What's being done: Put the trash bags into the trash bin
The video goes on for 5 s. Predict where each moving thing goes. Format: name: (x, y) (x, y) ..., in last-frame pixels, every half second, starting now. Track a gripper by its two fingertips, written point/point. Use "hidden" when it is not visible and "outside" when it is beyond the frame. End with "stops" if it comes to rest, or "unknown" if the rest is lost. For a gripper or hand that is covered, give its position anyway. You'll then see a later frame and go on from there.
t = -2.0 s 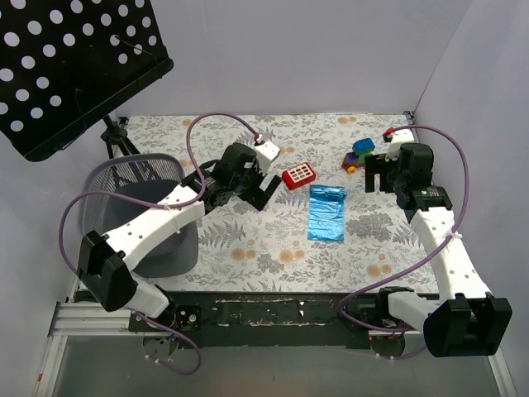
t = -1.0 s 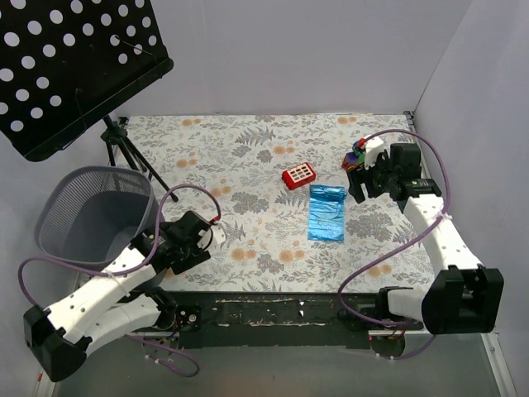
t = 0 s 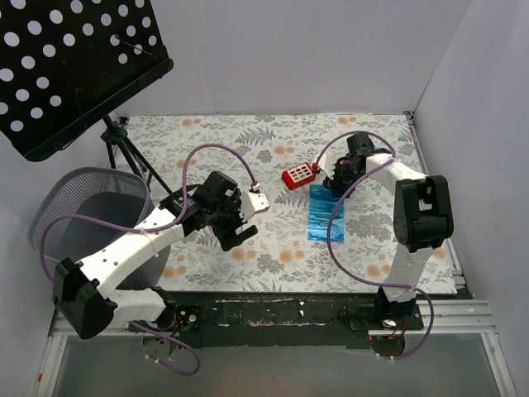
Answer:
blue trash bag: (326, 214) (319, 229) (306, 228) (303, 227) (303, 227) (303, 227) (303, 227) (303, 227) (303, 227) (301, 219) (294, 198)
small blue trash bag roll: (328, 192) (304, 221) (287, 229) (285, 227) (285, 227) (285, 227) (285, 227) (285, 227) (285, 228) (284, 222) (282, 205)
robot's left gripper: (230, 219)/(241, 243) (223, 224)/(233, 250) (222, 230)/(235, 254) (237, 225)/(252, 247) (246, 222)/(262, 240) (248, 220)/(264, 238) (254, 215)/(271, 232) (267, 213)/(283, 227) (282, 226)/(295, 238) (288, 229)/(289, 230) (293, 200)/(294, 202)
robot's right gripper: (333, 196)/(334, 187) (318, 215)/(318, 215) (278, 212)/(272, 192) (320, 219)/(328, 208) (327, 228)/(337, 226) (325, 221)/(325, 221) (319, 199)/(319, 199) (332, 209)/(342, 208) (333, 215)/(347, 213) (325, 222)/(339, 219) (318, 213)/(325, 201)

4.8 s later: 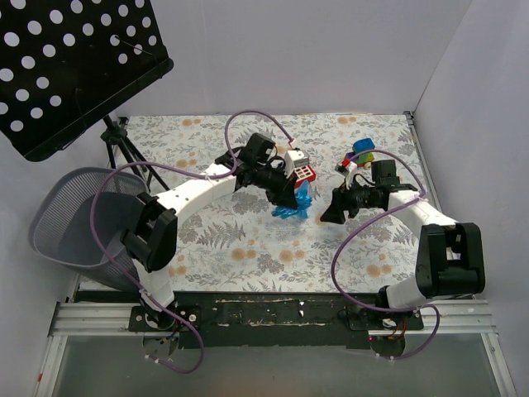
blue trash bag: (294, 203) (292, 190) (288, 187) (278, 187) (281, 197) (283, 209) (287, 205) (285, 182) (295, 169) (310, 164) (325, 161)
small blue trash bag roll: (285, 209) (276, 198) (269, 195) (261, 196) (261, 208) (264, 230) (268, 233) (264, 225) (272, 206) (279, 206) (283, 212)
robot's left gripper: (296, 205)/(297, 207) (284, 198)/(284, 199) (274, 192)/(274, 194) (265, 193)/(265, 196) (263, 186)/(263, 189) (263, 217)/(267, 221) (258, 216)/(268, 225) (255, 216)/(265, 225) (251, 217)/(262, 225) (253, 213)/(268, 216) (260, 207)/(275, 205)
robot's right gripper: (320, 218)/(329, 208) (313, 204)/(318, 192) (305, 189)/(308, 172) (302, 186)/(304, 165) (288, 188)/(288, 180) (299, 213)/(299, 213) (302, 199)/(302, 199) (305, 161)/(305, 161) (315, 132)/(315, 132) (341, 134)/(341, 134) (356, 119)/(356, 119)

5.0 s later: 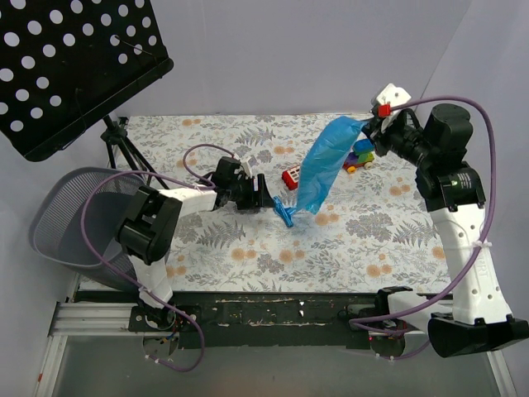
blue trash bag: (326, 162) (340, 203) (344, 216) (333, 223) (325, 224) (318, 224) (309, 224) (305, 223) (324, 219) (342, 214) (350, 186)
small blue trash bag roll: (283, 212) (283, 214) (277, 214) (267, 217) (256, 212) (247, 204) (238, 199) (230, 195) hidden hidden (246, 156)
robot's left gripper: (261, 207)/(275, 205) (277, 204)/(287, 203) (281, 203)/(282, 203) (269, 212)/(271, 213) (263, 203)/(265, 204) (251, 193)/(252, 194) (243, 184)/(245, 186) (239, 176)/(240, 178) (240, 170)/(242, 172) (251, 150)/(253, 152) (245, 134)/(266, 148)
robot's right gripper: (357, 122)/(357, 122) (391, 163)/(391, 163) (369, 191)/(383, 173) (308, 213)/(307, 194) (280, 219)/(275, 198) (262, 221)/(258, 200) (244, 215)/(242, 197) (236, 208)/(236, 208) (256, 214)/(256, 214) (303, 196)/(303, 196) (324, 118)/(324, 118)

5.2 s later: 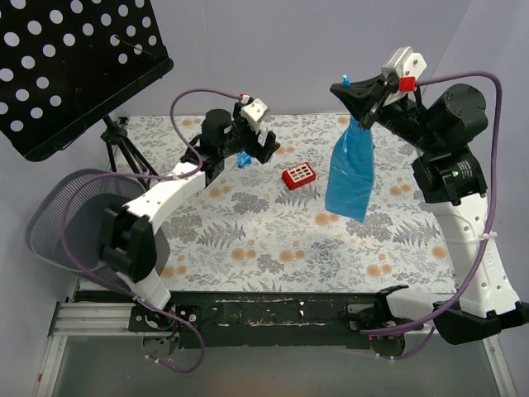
blue trash bag: (351, 168) (356, 132) (352, 134) (341, 159) (325, 203) (319, 223) (313, 243) (310, 240) (310, 240) (311, 241) (310, 235)
robot's left gripper: (260, 126)/(281, 146) (299, 177)/(308, 202) (319, 163)/(325, 191) (341, 192)/(341, 193) (286, 217)/(286, 218) (279, 210)/(280, 210) (279, 219)/(280, 218) (283, 207)/(284, 206) (283, 206)/(284, 205) (279, 204)/(281, 195) (271, 174)/(278, 184)
robot's right gripper: (332, 85)/(332, 85) (331, 36)/(331, 36) (328, 37)/(328, 37) (333, 60)/(333, 60) (324, 137)/(346, 127) (314, 183)/(323, 156) (301, 225)/(295, 201) (295, 235)/(292, 209) (295, 217)/(296, 207) (297, 205)/(297, 205) (313, 188)/(313, 188)

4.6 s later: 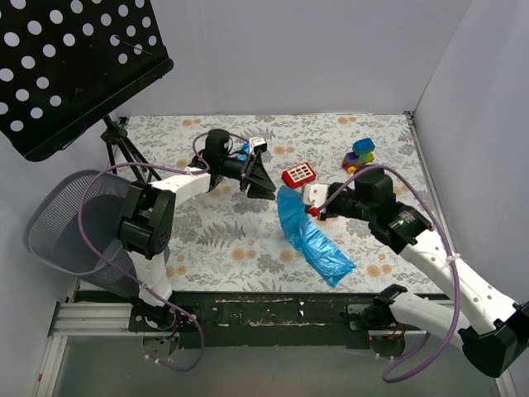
blue trash bag: (309, 237) (311, 235) (310, 232) (307, 228) (306, 227) (306, 227) (308, 230) stops
robot's left gripper: (275, 198)/(276, 189) (264, 173)/(271, 195) (292, 169)/(295, 194) (294, 169)/(296, 178) (297, 172)/(297, 174) (296, 173)/(296, 174) (300, 182)/(300, 184) (303, 174)/(303, 175) stops
robot's right gripper: (302, 195)/(302, 195) (311, 187)/(311, 187) (305, 173)/(305, 173) (305, 173)/(305, 173) (305, 184)/(306, 180) (305, 182)/(305, 182) (297, 185)/(297, 185) (295, 187)/(295, 187) (297, 190)/(297, 190) (303, 189)/(303, 189) (306, 172)/(306, 172)

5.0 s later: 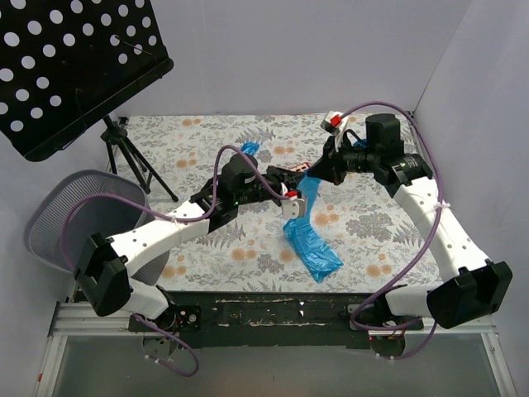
blue trash bag: (310, 233) (303, 233) (302, 232) (301, 231) (302, 230) (299, 228) (292, 224) (295, 220) (290, 223) stops
robot's right gripper: (306, 172)/(306, 172) (300, 182)/(300, 182) (298, 184)/(298, 184) (304, 181)/(304, 181) (302, 184)/(302, 184) (301, 178)/(301, 178) (299, 180)/(299, 180) (304, 170)/(304, 170) (305, 174)/(305, 174) (303, 186)/(303, 186) (299, 184)/(299, 184)

